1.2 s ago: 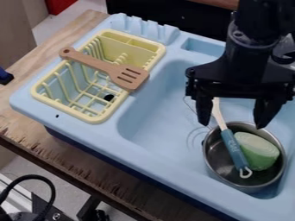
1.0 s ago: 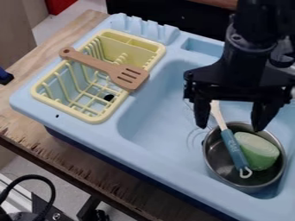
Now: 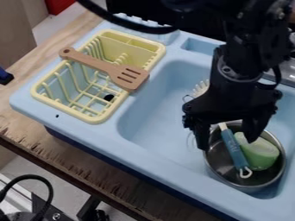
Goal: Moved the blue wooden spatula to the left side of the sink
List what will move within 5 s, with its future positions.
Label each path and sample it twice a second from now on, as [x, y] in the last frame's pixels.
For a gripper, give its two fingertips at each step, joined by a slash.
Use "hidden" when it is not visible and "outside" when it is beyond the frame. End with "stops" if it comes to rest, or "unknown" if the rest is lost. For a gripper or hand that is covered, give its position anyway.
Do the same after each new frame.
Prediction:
white pasta spoon with blue handle: [223, 128] [223, 128] [223, 128] [219, 130] [219, 131] [212, 121] [204, 97] [202, 79] [194, 74] [183, 72] [171, 93]
green toy onion half: [256, 151] [256, 151] [256, 151] [251, 149] [254, 145] [253, 145] [252, 145] [252, 145] [252, 145] [252, 145] [252, 147]
black robot gripper: [204, 149]/[250, 142] [204, 149]/[250, 139] [208, 152]/[252, 143] [210, 150]/[242, 141] [216, 147]/[234, 142] [209, 138]/[226, 134] [198, 113]/[216, 112] [193, 95]/[210, 96] [184, 89]/[200, 91] [172, 86]/[188, 89] [164, 83]/[195, 86]

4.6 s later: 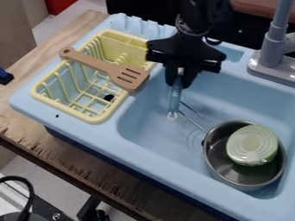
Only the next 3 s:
white pasta spoon with blue handle: [181, 72] [169, 98] [166, 103] stops
black robot gripper: [170, 85]/[185, 88] [163, 83]/[197, 85] [162, 82]/[201, 84] [164, 83]/[204, 83] [172, 86]/[215, 85] [194, 93]/[238, 95] [214, 100]/[260, 104]

